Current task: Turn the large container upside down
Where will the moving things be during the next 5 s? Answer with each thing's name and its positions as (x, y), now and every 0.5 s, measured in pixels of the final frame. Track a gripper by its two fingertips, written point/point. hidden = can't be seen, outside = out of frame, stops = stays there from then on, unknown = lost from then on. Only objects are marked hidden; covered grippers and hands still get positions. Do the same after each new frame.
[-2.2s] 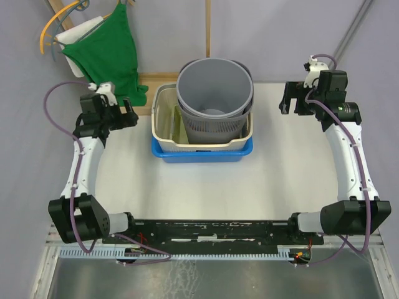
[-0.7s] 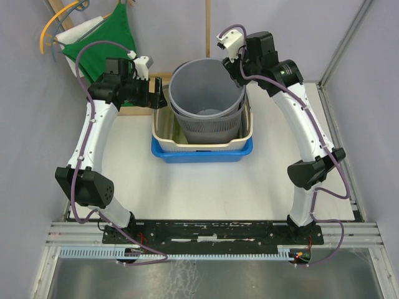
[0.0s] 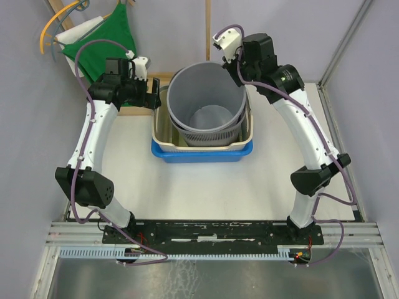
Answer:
grey round bucket: (207, 101) (210, 84) (222, 52) (261, 45) (304, 46) (324, 79) (323, 88) (320, 98) (323, 101) (320, 106) (311, 110)
large grey slatted bin: (208, 107) (210, 103) (213, 99) stops
robot's left gripper: (141, 99)/(160, 104) (132, 87)/(154, 92) (121, 75)/(145, 80) (120, 80)/(144, 85) (122, 89)/(145, 93) (122, 93)/(145, 97) (120, 98)/(142, 102) (117, 98)/(140, 102) (118, 101)/(140, 104) stops
robot's right gripper: (234, 70)/(234, 70) (240, 53)/(240, 53) (265, 12)/(265, 12) outside (335, 14)/(335, 14) (334, 65)/(334, 65) (303, 80)/(303, 80) (289, 97)/(289, 97) (294, 108)/(294, 108) (291, 133)/(289, 127) (280, 146)/(286, 136)

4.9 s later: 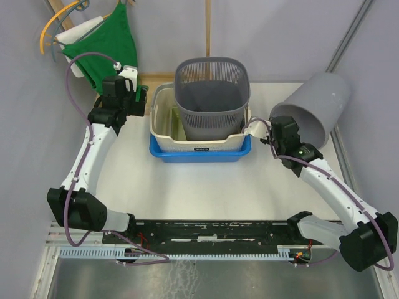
grey round bucket: (311, 110) (310, 110) (312, 111) (312, 111) (312, 111) (310, 109) (307, 107) (305, 105) (304, 104) (302, 103) (306, 106)
robot's left gripper: (116, 102)/(139, 105) (116, 104)/(139, 108) (118, 103)/(140, 108) (118, 106)/(141, 112) (120, 108)/(142, 114) (121, 110)/(143, 115) (120, 110)/(141, 116) (120, 110)/(141, 115) (119, 109)/(140, 115) (119, 110)/(140, 115) (119, 117)/(140, 123)
robot's right gripper: (284, 134)/(289, 124) (276, 166)/(289, 149) (301, 117)/(328, 104) (329, 121)/(348, 119) (324, 120)/(338, 114) (317, 124)/(329, 119) (314, 116)/(326, 111) (305, 101)/(317, 95) (302, 93)/(302, 93) (291, 96)/(291, 96) (266, 142)/(266, 142)

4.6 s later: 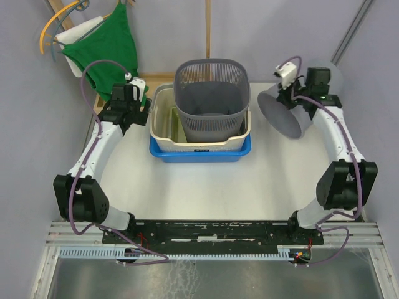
grey round bucket: (301, 99) (307, 108) (313, 118) (315, 120) (315, 120) (315, 116) (317, 102) (321, 85) (322, 78) stops
large grey slatted bin: (212, 100) (206, 100) (199, 100) stops
robot's left gripper: (119, 111)/(140, 117) (118, 117)/(139, 123) (118, 118)/(139, 124) (118, 118)/(139, 124) (121, 119)/(141, 126) (122, 119)/(142, 126) (120, 121)/(141, 128) (119, 121)/(139, 127) (118, 118)/(139, 124) (116, 113)/(137, 119) (107, 100)/(130, 106)
robot's right gripper: (279, 99)/(279, 99) (267, 142)/(267, 142) (281, 156)/(282, 155) (276, 133)/(291, 122) (298, 145)/(320, 129) (300, 187)/(319, 175) (294, 163)/(311, 154) (293, 129)/(310, 120) (288, 117)/(305, 109) (283, 71)/(306, 58) (232, 78)/(247, 72)

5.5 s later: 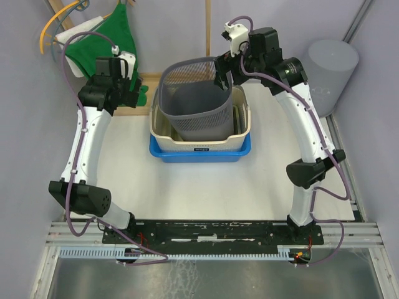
large grey slatted bin: (198, 100) (197, 100) (194, 99) (193, 98) (193, 98) (193, 98) (193, 98) (193, 98) (193, 95) (192, 85) (195, 63)
green tray: (203, 123) (203, 123) (203, 123) (203, 123) (203, 123) (203, 123) (203, 123) (203, 123) (202, 121) (200, 116) (201, 100)
robot's left gripper: (106, 92)/(131, 99) (107, 95)/(130, 101) (109, 104)/(132, 111) (108, 102)/(130, 108) (122, 72)/(145, 76) (145, 93)/(163, 94) (153, 94)/(168, 95) (162, 93)/(163, 93) (162, 94)/(162, 94) (153, 81)/(153, 81) (154, 63)/(154, 63)
robot's right gripper: (216, 81)/(234, 70) (222, 80)/(230, 76) (220, 64)/(224, 61) (265, 27)/(279, 20) (241, 59)/(260, 46) (218, 69)/(235, 56) (216, 77)/(230, 66) (224, 73)/(225, 73) (222, 72)/(222, 72) (227, 59)/(227, 59) (235, 42)/(235, 42)

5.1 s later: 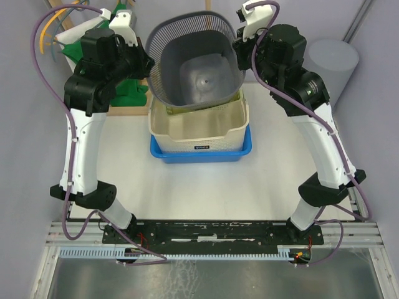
large grey slatted bin: (195, 60) (190, 71) (187, 96) (185, 111) (183, 113) (182, 114) (181, 114) (174, 116) (165, 117) (167, 110) (171, 104)
green tray: (201, 98) (199, 101) (198, 103) (198, 104) (198, 105) (198, 106) (197, 107) (194, 110) (193, 113) stops
robot's left gripper: (154, 61)/(154, 61) (147, 72)/(147, 72) (153, 75)/(153, 75) (154, 79)/(154, 79) (152, 81)/(152, 81) (151, 81)/(151, 81) (151, 81)/(151, 81) (145, 81)/(145, 81) (132, 78)/(132, 78) (132, 66)/(132, 66) (137, 58)/(137, 58)
robot's right gripper: (235, 43)/(235, 43) (229, 56)/(229, 56) (217, 92)/(230, 70) (236, 63)/(260, 38) (269, 68)/(293, 61) (246, 91)/(263, 83) (234, 98)/(250, 88) (225, 108)/(241, 95) (223, 102)/(239, 87) (231, 58)/(254, 40) (266, 97)/(288, 84)

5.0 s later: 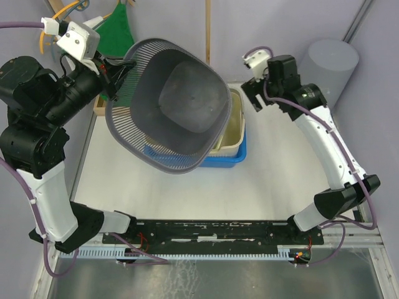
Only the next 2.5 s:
large grey slatted bin: (168, 106) (192, 90) (229, 82) (268, 107) (297, 142) (303, 156)
robot's left gripper: (135, 59)/(135, 59) (152, 41)/(152, 41) (192, 33)/(192, 33) (247, 64)/(247, 64) (280, 101)/(280, 101) (287, 120)/(287, 120)
robot's right gripper: (257, 98)/(278, 84) (289, 117)/(314, 106) (348, 109)/(382, 104) outside (380, 118)/outside (334, 164)/(362, 146)

